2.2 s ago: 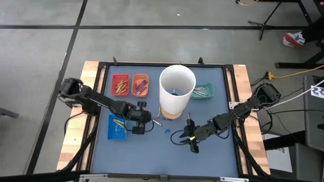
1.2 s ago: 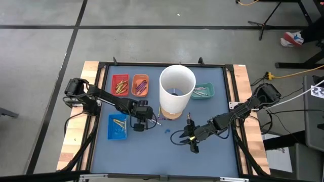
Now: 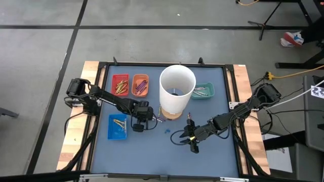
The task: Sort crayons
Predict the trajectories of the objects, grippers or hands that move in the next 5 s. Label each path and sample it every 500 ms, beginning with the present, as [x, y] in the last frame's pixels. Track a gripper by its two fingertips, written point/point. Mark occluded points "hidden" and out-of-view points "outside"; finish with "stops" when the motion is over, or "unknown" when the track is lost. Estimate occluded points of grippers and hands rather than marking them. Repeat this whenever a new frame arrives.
white crayon: [155, 121] [156, 129] [159, 136] [165, 140] [168, 140] [169, 139] [170, 138] [170, 137] [169, 136] [178, 134] hidden
robot's left gripper: [146, 120]/[146, 120] [149, 127]/[149, 127] [159, 138]/[159, 138] [164, 141]/[164, 141] [168, 141]/[168, 141] [169, 138]/[169, 139] [170, 138]/[170, 138] [170, 136]/[170, 137] stops
robot's right gripper: [180, 142]/[180, 138] [183, 158]/[181, 153] [176, 149]/[175, 144] [175, 145]/[175, 140] [173, 140]/[173, 135] [171, 142]/[171, 136] [169, 141]/[168, 135] [169, 139]/[168, 137] [169, 138]/[168, 137] [176, 137]/[176, 136] [194, 123]/[194, 122]

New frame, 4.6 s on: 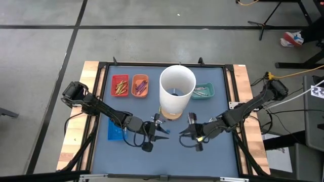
white crayon: [180, 133] hidden hidden hidden hidden hidden hidden hidden hidden hidden [198, 92]
robot's left gripper: [169, 135]/[169, 139] [169, 135]/[168, 139] [169, 135]/[168, 139] [169, 135]/[168, 139] [167, 132]/[167, 136] [161, 123]/[161, 126] [158, 119]/[158, 122] [156, 117]/[156, 119] [155, 117]/[155, 120] [155, 118]/[155, 121] [155, 120]/[154, 123]
robot's right gripper: [180, 136]/[180, 135] [197, 118]/[197, 117] [203, 97]/[203, 96] [206, 89]/[206, 89] [208, 86]/[209, 85] [208, 86]/[208, 85] [207, 87]/[208, 84] [203, 90]/[204, 84] [202, 94]/[203, 88] [202, 103]/[203, 97] [207, 110]/[208, 104]

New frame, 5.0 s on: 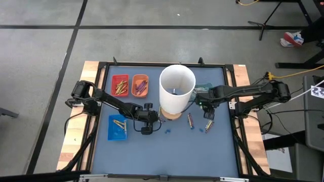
white crayon: [159, 119] [159, 119] [161, 125] [167, 133] [172, 135] [172, 133] [171, 132] [171, 131] [172, 131] stops
robot's left gripper: [155, 120]/[154, 123] [154, 122]/[154, 123] [156, 126]/[156, 126] [164, 135]/[164, 136] [173, 135]/[173, 135] [173, 133]/[173, 133] [173, 132]/[172, 132] [172, 131]/[172, 132] [173, 131]/[172, 131] stops
robot's right gripper: [207, 110]/[208, 104] [204, 123]/[205, 116] [198, 135]/[198, 128] [195, 135]/[197, 128] [191, 139]/[192, 131] [181, 137]/[180, 129] [177, 132]/[177, 123] [176, 132]/[176, 123] [172, 134]/[171, 126] [172, 133]/[171, 129] [171, 129]/[171, 129]

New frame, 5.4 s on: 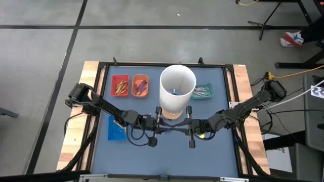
white crayon: [172, 128] [179, 124] hidden hidden hidden [199, 92] stops
robot's left gripper: [174, 128]/[174, 129] [175, 125]/[174, 130] [174, 128]/[174, 132] [174, 128]/[174, 132] [174, 128]/[174, 132] [174, 128]/[174, 132] [174, 128]/[174, 132] [174, 128]/[174, 132] [174, 128]/[174, 132] [172, 127]/[172, 131] [161, 119]/[161, 123]
robot's right gripper: [172, 129]/[172, 128] [178, 125]/[178, 124] [193, 119]/[194, 118] [206, 99]/[207, 98] [208, 89]/[208, 88] [204, 86]/[205, 86] [205, 86]/[205, 85] [205, 86]/[206, 82] [204, 89]/[205, 84] [204, 94]/[206, 90] [204, 96]/[206, 92]

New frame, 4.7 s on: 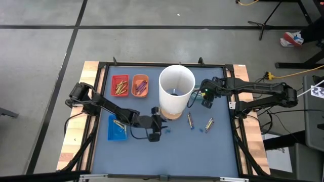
robot's left gripper: [168, 123]/[168, 127] [158, 117]/[159, 121] [154, 117]/[155, 121] [154, 118]/[154, 120] [154, 121]/[154, 121] [153, 123]/[153, 123] [152, 120]/[152, 121] [143, 99]/[143, 99] [139, 89]/[139, 89] stops
robot's right gripper: [204, 96]/[206, 91] [204, 96]/[206, 92] [204, 96]/[206, 92] [204, 96]/[206, 92] [206, 102]/[208, 98] [208, 102]/[210, 98] [211, 103]/[213, 99] [211, 103]/[213, 98] [211, 110]/[212, 106] [213, 120]/[213, 115] [212, 130]/[211, 125]

